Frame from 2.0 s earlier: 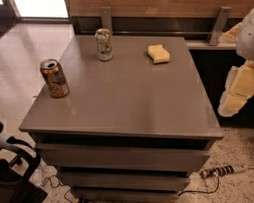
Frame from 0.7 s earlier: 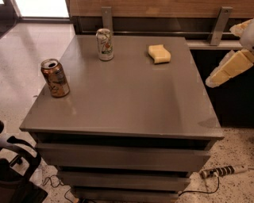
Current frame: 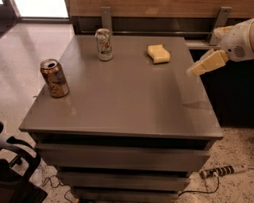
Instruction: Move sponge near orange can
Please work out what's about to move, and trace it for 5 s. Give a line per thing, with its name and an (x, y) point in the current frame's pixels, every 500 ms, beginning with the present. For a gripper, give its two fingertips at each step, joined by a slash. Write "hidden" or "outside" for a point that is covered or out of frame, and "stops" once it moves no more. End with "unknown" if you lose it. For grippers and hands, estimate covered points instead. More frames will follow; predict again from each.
robot gripper with yellow fingers: (189, 73)/(215, 31) (184, 70)/(211, 31) (177, 69)/(204, 34) (168, 68)/(196, 38) (160, 68)/(187, 43) (153, 67)/(181, 43) (149, 64)/(176, 42) (147, 64)/(173, 44) (142, 64)/(169, 46) stops

